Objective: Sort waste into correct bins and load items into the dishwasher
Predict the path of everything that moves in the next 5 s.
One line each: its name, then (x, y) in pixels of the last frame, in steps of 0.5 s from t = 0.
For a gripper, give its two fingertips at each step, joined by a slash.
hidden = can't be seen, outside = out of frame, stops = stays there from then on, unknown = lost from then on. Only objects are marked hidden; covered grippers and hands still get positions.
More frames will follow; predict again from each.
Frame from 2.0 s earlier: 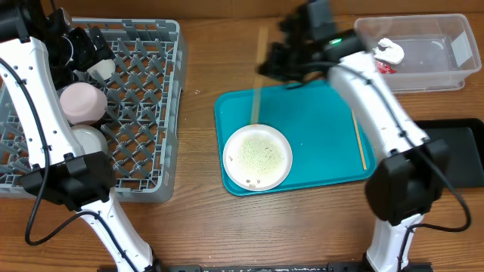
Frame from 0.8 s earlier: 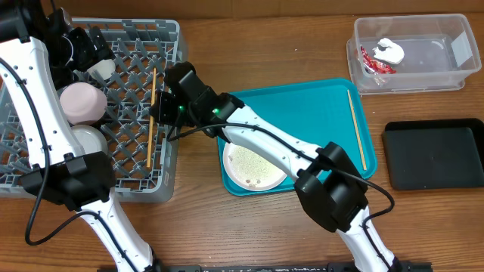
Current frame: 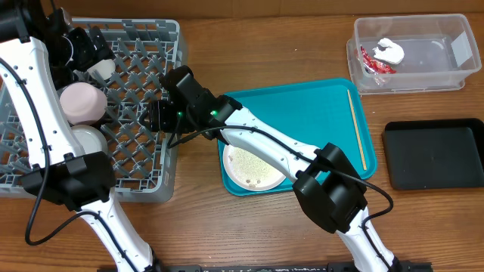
wooden chopstick: (357, 130) (357, 130) (357, 130) (357, 130) (357, 130) (340, 129) (297, 119) (202, 118) (148, 115) (154, 115) (152, 124)
robot's right gripper: (143, 122)/(161, 123) (247, 83)/(269, 87) (347, 90)/(375, 93) (338, 113)/(364, 114) (340, 126)/(360, 127) (343, 129)/(343, 129) (301, 97)/(301, 97) (194, 95)/(194, 95) (148, 114)/(148, 114) (157, 110)/(157, 110) (155, 119)/(155, 119)

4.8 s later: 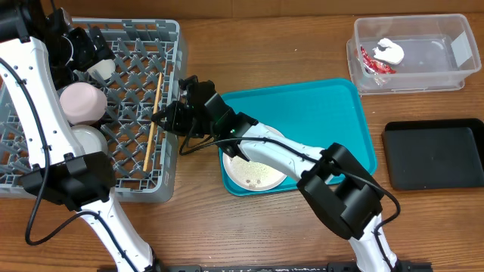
wooden chopstick: (153, 122) (150, 127) (151, 140) stops
white plate: (257, 157) (257, 157) (257, 157) (257, 157) (257, 157) (257, 157) (257, 157) (257, 157) (258, 157) (262, 157) (288, 154)
white rice: (259, 156) (259, 156) (259, 156) (259, 156) (259, 156) (259, 156) (259, 156) (259, 156) (259, 156) (262, 156) (288, 155)
robot's right gripper: (155, 118)/(155, 118) (152, 123)/(152, 123) (150, 135)/(154, 135) (146, 127)/(163, 128) (231, 97)/(264, 103) (265, 99)/(298, 111) (232, 121)/(246, 126) (221, 144)/(234, 147) (224, 149)/(234, 151) (229, 155)/(239, 157) (263, 145)/(271, 147)

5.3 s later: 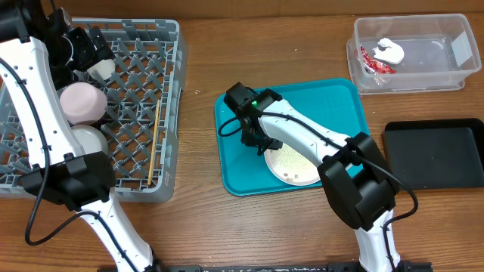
white plate: (297, 153) (297, 153) (302, 151) (311, 149) (326, 139) (352, 128) (397, 122) (434, 118) (445, 120) (447, 123) (452, 126)
white rice: (296, 154) (296, 154) (301, 153) (311, 150) (326, 139) (351, 129) (395, 126) (433, 128) (443, 138) (439, 149) (439, 154)
robot's right gripper: (260, 141)/(273, 143) (256, 145)/(269, 146) (268, 149)/(271, 149) (280, 150)/(280, 150) (294, 142)/(294, 142) (316, 124)/(316, 124) (365, 97)/(365, 97) (420, 88)/(420, 88) (425, 86)/(426, 86) (444, 88)/(444, 88) (459, 89)/(459, 89)

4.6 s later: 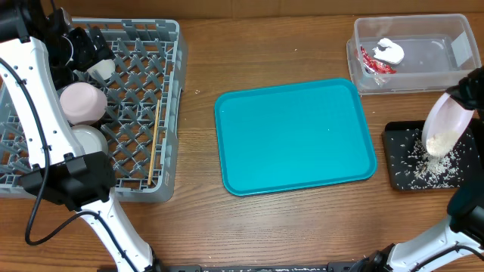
white plate: (448, 123) (453, 126) (459, 130) (462, 130) (461, 129) (462, 134) (459, 126) (458, 128) (425, 110) (369, 97) (303, 108)
white rice: (439, 151) (439, 155) (440, 158) (442, 161) stops
robot's right gripper: (449, 91)/(449, 91) (464, 91)/(464, 92) (482, 101)/(482, 101) (480, 98)/(480, 98) (478, 100)/(478, 100) (481, 101)/(481, 101) (479, 99)/(479, 99) (477, 99)/(477, 99) (450, 93)/(450, 93) (360, 84)/(360, 84) (269, 103)/(270, 103)

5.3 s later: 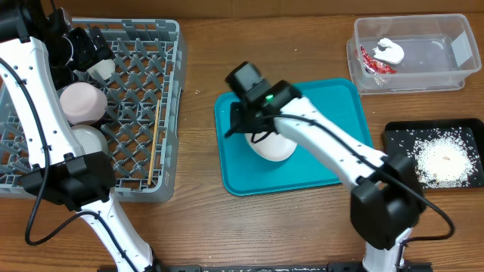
white plate: (270, 130) (265, 134) (262, 135) (262, 135) (262, 135) (262, 135) (262, 135) (241, 118) (204, 90) (168, 61) (160, 61)
robot's left gripper: (80, 80)/(114, 58) (81, 80)/(115, 58) (81, 80)/(115, 58) (85, 79)/(118, 56) (222, 85)/(251, 80) (287, 128)/(312, 143) (286, 150)/(301, 157) (286, 155)/(286, 155) (253, 65)/(253, 65) (166, 40)/(166, 40) (163, 52)/(163, 52)
robot's right gripper: (244, 124)/(244, 124) (228, 133)/(264, 135) (332, 66)/(368, 89) (404, 60)/(433, 93) stops

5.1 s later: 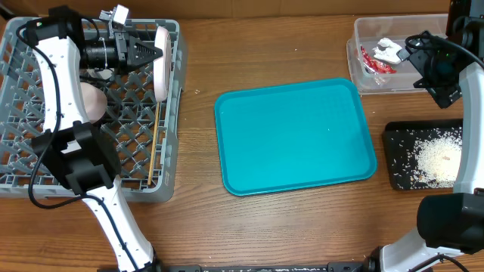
white plate: (162, 64) (164, 82) (163, 94) stops
robot's left gripper: (162, 53)/(162, 53) (140, 67)/(143, 47) (105, 79)/(140, 72) (150, 180)/(189, 180) (149, 217)/(188, 215) (164, 170)/(199, 181) (169, 156)/(203, 169) (154, 155)/(192, 165) (140, 159)/(180, 163) (136, 161)/(175, 160) (136, 160)/(175, 161)

